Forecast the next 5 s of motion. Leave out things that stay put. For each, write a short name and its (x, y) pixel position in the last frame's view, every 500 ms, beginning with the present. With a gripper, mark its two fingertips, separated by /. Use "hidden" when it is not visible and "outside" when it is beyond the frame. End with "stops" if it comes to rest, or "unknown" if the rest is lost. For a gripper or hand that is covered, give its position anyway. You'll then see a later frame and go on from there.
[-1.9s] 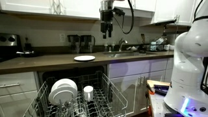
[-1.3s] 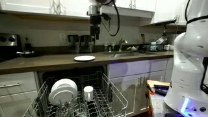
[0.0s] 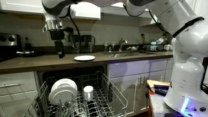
white plate: (63, 96) (63, 96) (63, 96) (63, 96) (63, 96) (63, 96) (63, 95) (62, 94) (64, 89) (65, 83) (66, 77)
gripper: (64, 57)/(62, 58) (63, 58)/(61, 60) (58, 71)/(55, 74) (62, 82)/(60, 88) (64, 86)/(62, 92) (63, 88)/(62, 92) (61, 88)/(61, 89) (60, 89)/(60, 89) (62, 83)/(62, 84) (63, 78)/(63, 79) (64, 70)/(64, 71)

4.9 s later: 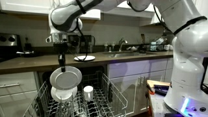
white plate: (66, 78) (67, 69) (69, 63) (72, 59) (74, 56) (77, 53) (81, 50) (85, 48) (88, 48) (89, 49) (89, 51)
gripper: (64, 71)/(64, 72) (65, 63)/(64, 63) (66, 58)/(65, 59) (67, 55)/(67, 55) (70, 52)/(70, 53) (72, 50)/(72, 50) (76, 48)/(76, 48) (80, 45)/(80, 46) (84, 45)/(84, 46) (85, 48)/(85, 49) (85, 49)/(85, 50)

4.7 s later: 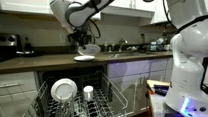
white plate: (89, 50) (89, 52) (88, 53) (87, 53) (87, 53) (87, 53) (87, 54) (86, 55) (86, 55) stops
gripper: (85, 48)/(85, 49) (85, 51)/(85, 51) (85, 51)/(85, 52) (84, 52)/(84, 52) (83, 52)/(83, 53) (83, 53)/(83, 53) (83, 53)/(83, 54) (83, 54)/(82, 55) (82, 54)/(82, 55) (81, 54)/(81, 54) (80, 54)/(80, 56)

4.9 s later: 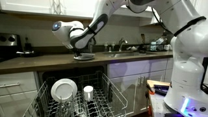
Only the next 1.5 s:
gripper: (80, 54)/(80, 56) (80, 54)/(80, 57) (78, 53)/(78, 59) (73, 53)/(72, 58)

